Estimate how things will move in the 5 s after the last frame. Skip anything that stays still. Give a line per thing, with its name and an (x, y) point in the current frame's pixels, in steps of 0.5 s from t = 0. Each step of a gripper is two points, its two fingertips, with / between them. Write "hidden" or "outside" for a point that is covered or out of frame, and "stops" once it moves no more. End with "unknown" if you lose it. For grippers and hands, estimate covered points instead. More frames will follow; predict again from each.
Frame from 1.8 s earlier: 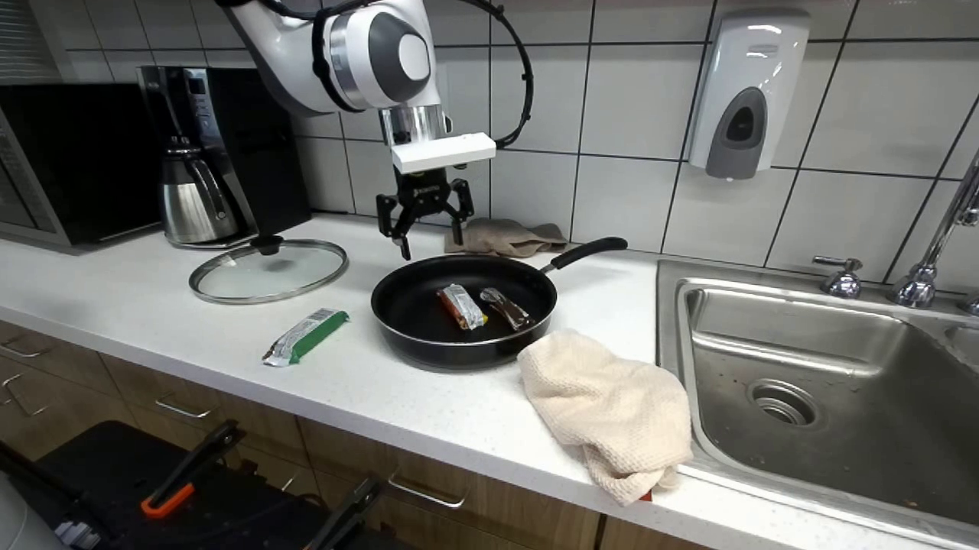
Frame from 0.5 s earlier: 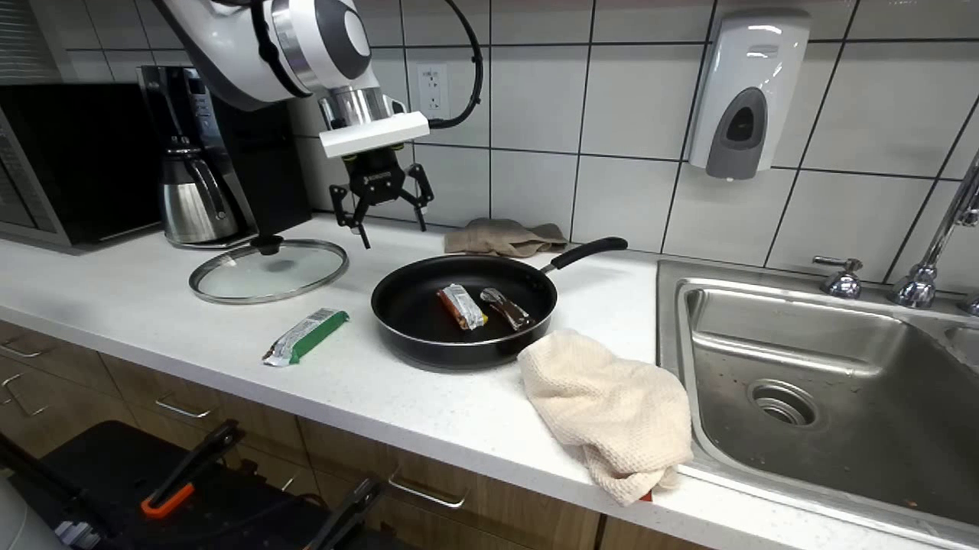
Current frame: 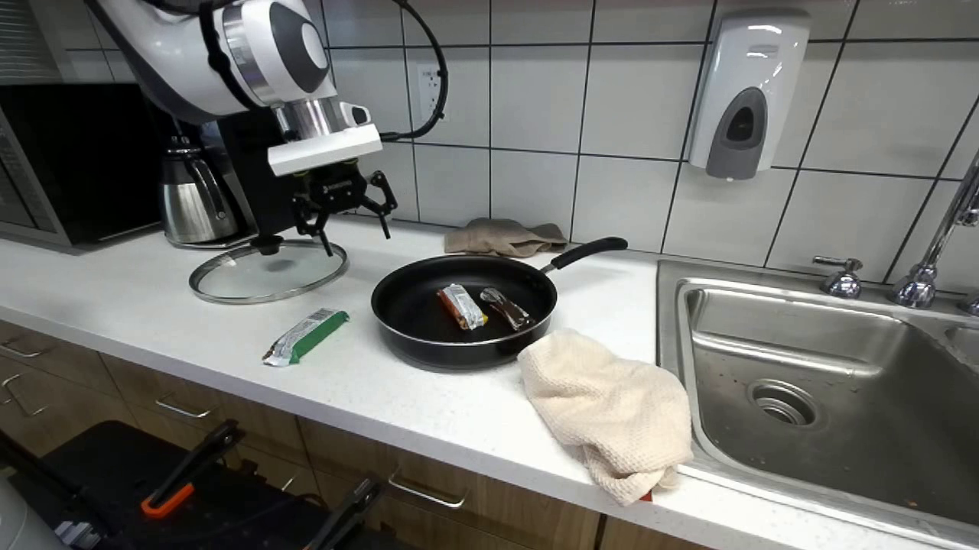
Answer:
gripper: (385, 237)/(333, 254) (363, 254)/(309, 270) (357, 270)/(303, 283) (350, 285)/(299, 299) (350, 286)/(299, 299) (347, 285)/(295, 298) (329, 285)/(277, 296) (316, 304)/(263, 312) (327, 320)/(276, 325) (338, 325)/(289, 326) (339, 334)/(297, 334)

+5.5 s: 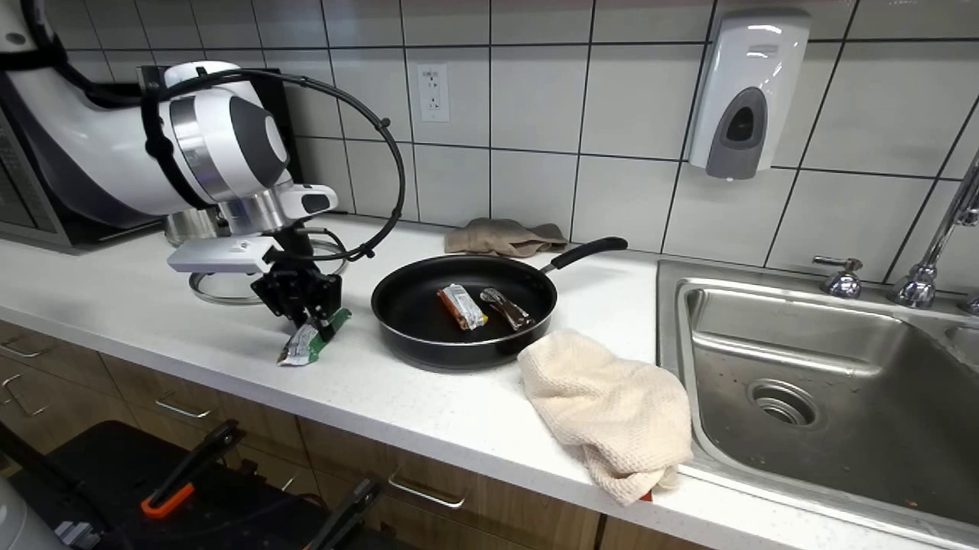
green and silver snack bar: (314, 338) (307, 329) (324, 315) (351, 299) (390, 285) (418, 288) (434, 302) (438, 316) stops
gripper: (327, 336)/(308, 336) (318, 330)/(299, 329) (330, 310)/(310, 310) (370, 296)/(348, 298) (406, 279)/(383, 283) (431, 284)/(409, 290) (445, 301)/(424, 307) (457, 294)/(420, 305) (445, 249)/(394, 267) (422, 235)/(371, 255) (423, 236)/(373, 255)

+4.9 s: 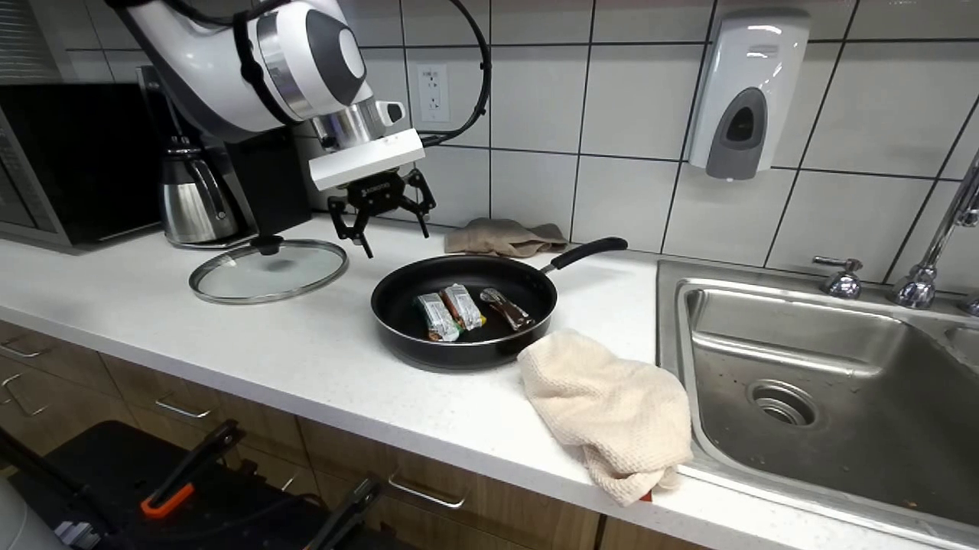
gripper: (423, 236)/(373, 255) (423, 236)/(373, 255) (423, 236)/(373, 255) (421, 234)/(371, 255) (381, 208)/(337, 232) (343, 202)/(302, 225) (326, 199)/(289, 221) (341, 203)/(307, 227) (322, 194)/(290, 218) (306, 201)/(277, 225) (291, 212)/(262, 235)

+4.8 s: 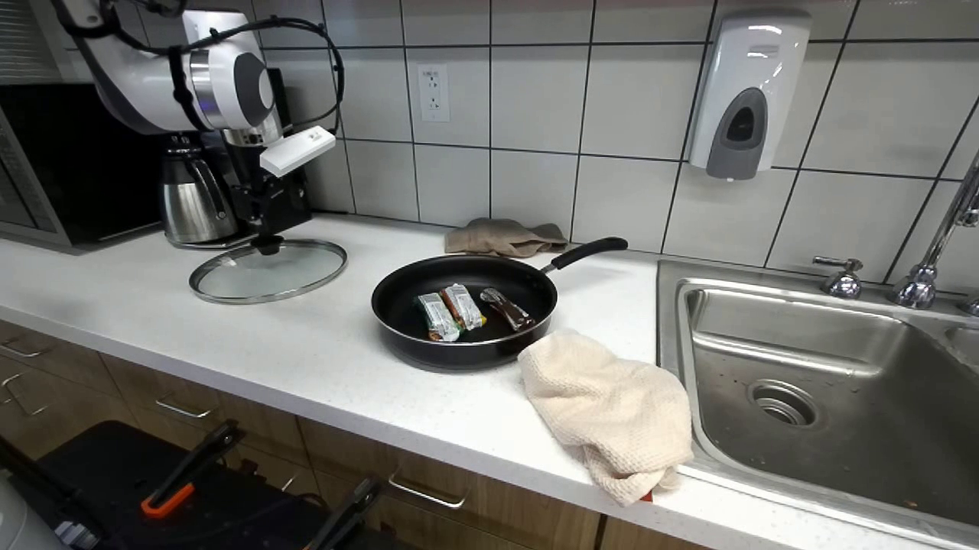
glass lid with black knob: (269, 270) (269, 270) (269, 270) (270, 270) (271, 269) (275, 266) (281, 261) (294, 251) (308, 239) (322, 236) (336, 233)
gripper: (296, 208)/(267, 231) (287, 217)/(258, 239) (282, 228)/(253, 249) (282, 232)/(253, 253) (278, 238)/(259, 252) (279, 238)/(261, 252) (286, 233)/(269, 248) (297, 220)/(281, 235) (313, 209)/(296, 224) (329, 202)/(309, 217) (344, 199)/(321, 215)

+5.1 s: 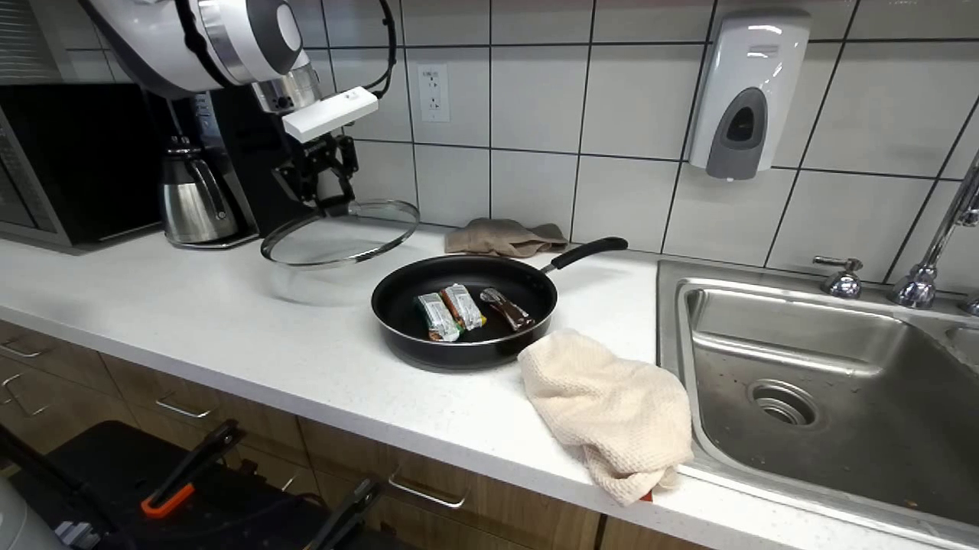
glass lid with black knob: (340, 232) (354, 245) (379, 259) (417, 269) (445, 279) (459, 286) (466, 286) (471, 286) (469, 286) stops
gripper: (348, 199)/(324, 215) (364, 209)/(335, 225) (391, 218)/(358, 235) (433, 227)/(396, 243) (462, 235)/(424, 250) (477, 246)/(438, 258) (486, 248)/(448, 260) (489, 247)/(451, 259) (486, 246)/(448, 257) stops

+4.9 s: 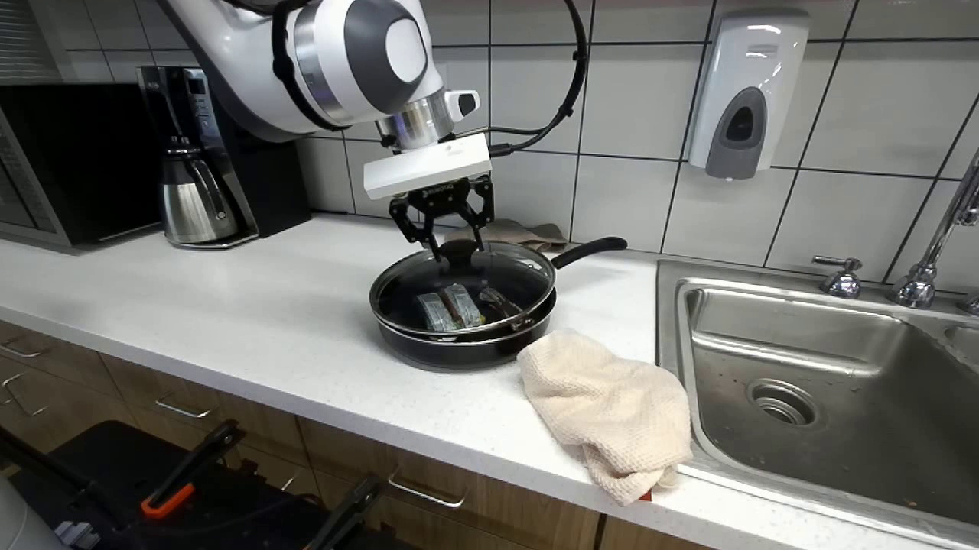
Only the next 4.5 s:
gripper: (478, 248)/(441, 259) (478, 249)/(441, 260) (479, 250)/(442, 261) (485, 246)/(435, 260) (489, 232)/(434, 247) (468, 222)/(412, 235) (412, 235)/(352, 235) (409, 240)/(347, 238) (398, 252)/(333, 253) (398, 255)/(333, 259)

